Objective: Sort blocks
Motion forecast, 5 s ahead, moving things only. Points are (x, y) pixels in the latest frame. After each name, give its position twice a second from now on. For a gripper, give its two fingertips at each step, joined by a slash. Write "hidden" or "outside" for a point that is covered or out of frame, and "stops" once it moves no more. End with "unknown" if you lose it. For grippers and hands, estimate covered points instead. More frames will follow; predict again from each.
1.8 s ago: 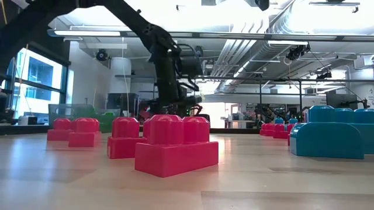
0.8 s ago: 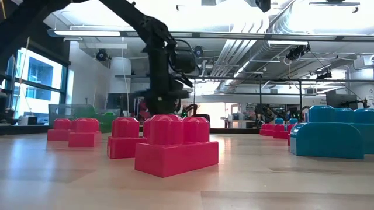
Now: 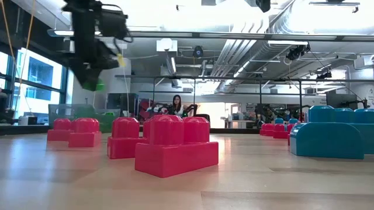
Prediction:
green block: (93, 85) (87, 98) (80, 118) stops
robot's left gripper: (85, 89)/(92, 91) (80, 94)/(93, 95) (109, 69)/(122, 62) (132, 37)/(141, 23) (134, 35)/(142, 19) (134, 35)/(142, 20) (134, 34)/(143, 19) (140, 26)/(147, 9) (177, 25)/(183, 8) (192, 2)/outside outside
robot's right gripper: outside outside (230, 10)/(238, 23) (282, 87)/(294, 85) (293, 114)/(307, 114) (288, 130)/(303, 129) (291, 135)/(294, 135) (281, 120)/(281, 120) (238, 37)/(238, 37) outside outside

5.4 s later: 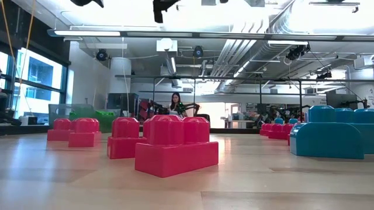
green block: hidden hidden hidden hidden hidden hidden (96, 61) (95, 90) (92, 105) (89, 114) (89, 114)
robot's left gripper: outside outside outside outside outside outside (92, 72)/(98, 72) (87, 102)/(94, 102) (83, 100)/(99, 100) (93, 69)/(95, 56) (78, 103)/(64, 100)

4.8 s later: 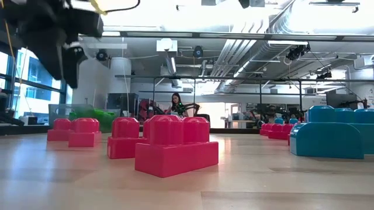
pink block: (64, 130) (64, 130) (64, 130) (90, 100) (32, 31) hidden hidden hidden hidden hidden hidden
pink block: (85, 133) (85, 133) (85, 133) (85, 133) (85, 133) (85, 133) (85, 133) (85, 133) (85, 133) (95, 133) (101, 134)
robot's left gripper: (75, 89)/(62, 82) (80, 120)/(65, 118) (77, 143)/(62, 144) (91, 120)/(87, 119) (56, 42)/(54, 31) outside outside (50, 16)/outside (94, 91)/(67, 83) (110, 134)/(78, 134) (118, 135)/(92, 135)
robot's right gripper: outside outside outside outside outside outside/(213, 1) outside/(213, 2) outside/(214, 2) outside/(215, 5) stops

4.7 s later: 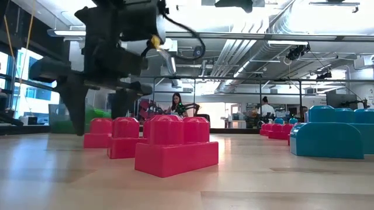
pink block: (100, 134) (101, 134) (102, 134) (100, 133) (96, 133) (93, 133) (89, 133) (85, 133) (85, 133) (90, 126) (108, 100)
robot's left gripper: (115, 135)/(82, 135) (120, 133)/(99, 136) (120, 106)/(108, 97) (147, 84)/(147, 83) (142, 129)/(142, 129) (92, 137)/(92, 137) (101, 92)/(101, 92) (104, 88)/(94, 86) (101, 106)/(69, 103) (97, 143)/(64, 145) (100, 98)/(100, 98)
robot's right gripper: outside/(215, 5) outside/(216, 7) outside/(216, 8) outside/(217, 9) outside/(217, 9) outside/(217, 9) outside/(217, 9) (210, 5)/(214, 18) stops

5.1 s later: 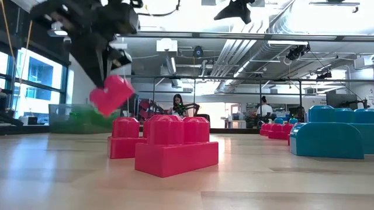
pink block: (112, 95) (111, 111) (110, 127) (110, 136) (110, 136) (111, 98) (112, 60) hidden hidden hidden hidden
robot's left gripper: (103, 87)/(101, 86) (107, 82)/(106, 81) (118, 77)/(111, 61) (113, 116)/(109, 103) (116, 148)/(118, 145) (112, 133)/(111, 133) (66, 48)/(63, 34) outside outside outside (157, 119)/(178, 106)
robot's right gripper: (209, 6)/(214, 18) (209, 6)/(214, 18) (210, 6)/(214, 19) (210, 7)/(214, 19) (214, 12)/(218, 23) (214, 12)/(218, 24) (210, 6)/(213, 18) (208, 4)/(213, 17) outside/(215, 7) outside outside

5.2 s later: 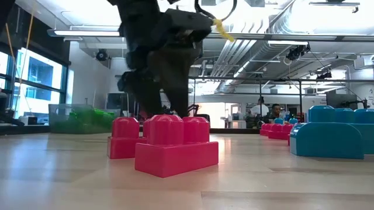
pink block: (137, 138) (137, 138) (137, 138) (128, 114) (113, 75) (70, 32) hidden hidden hidden hidden hidden
robot's left gripper: (163, 125)/(183, 116) (152, 132)/(168, 125) (150, 132)/(165, 126) (138, 153)/(149, 154) (133, 150)/(136, 150) (82, 44)/(82, 36) outside outside (127, 49)/(140, 20) (129, 58)/(131, 22) (91, 45)/(102, 20)
robot's right gripper: outside outside outside outside outside outside outside outside outside outside (253, 73)/(246, 83)

